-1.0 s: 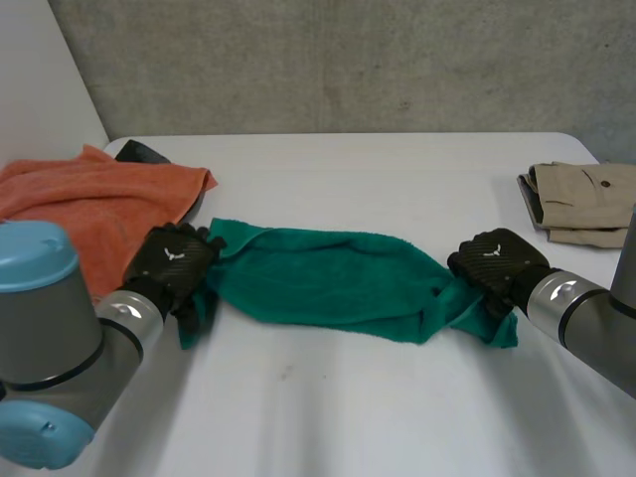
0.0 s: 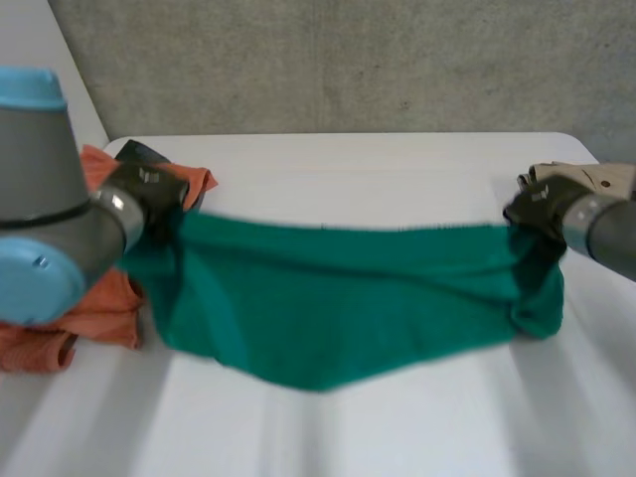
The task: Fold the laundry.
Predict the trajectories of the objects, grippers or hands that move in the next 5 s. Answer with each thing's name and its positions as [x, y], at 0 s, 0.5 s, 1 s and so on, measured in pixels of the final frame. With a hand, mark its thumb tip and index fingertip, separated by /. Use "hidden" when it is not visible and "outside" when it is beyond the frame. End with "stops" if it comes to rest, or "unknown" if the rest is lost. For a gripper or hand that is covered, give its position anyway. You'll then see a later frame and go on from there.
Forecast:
green towel: [338, 292] [333, 159] [343, 266] [338, 267] [303, 227] [328, 213] [328, 119] [333, 252] [338, 252] [340, 249] [340, 244]
left robot hand: [165, 238]/[179, 213] [166, 187]/[179, 151] [186, 278]/[199, 248] [173, 278]/[183, 253] [104, 236]/[127, 202] [147, 147]/[162, 119] [157, 167]/[171, 135] [176, 299]/[188, 262] [178, 334]/[190, 300] [182, 312]/[196, 278] [178, 279]/[193, 252]
right robot hand: [537, 258]/[517, 227] [507, 177]/[487, 139] [488, 288]/[474, 246] [482, 295]/[456, 260] [618, 197]/[598, 172] [556, 151]/[547, 133] [535, 119]/[523, 101] [538, 271]/[524, 252] [554, 270]/[539, 251] [549, 278]/[534, 258] [549, 281]/[533, 261]

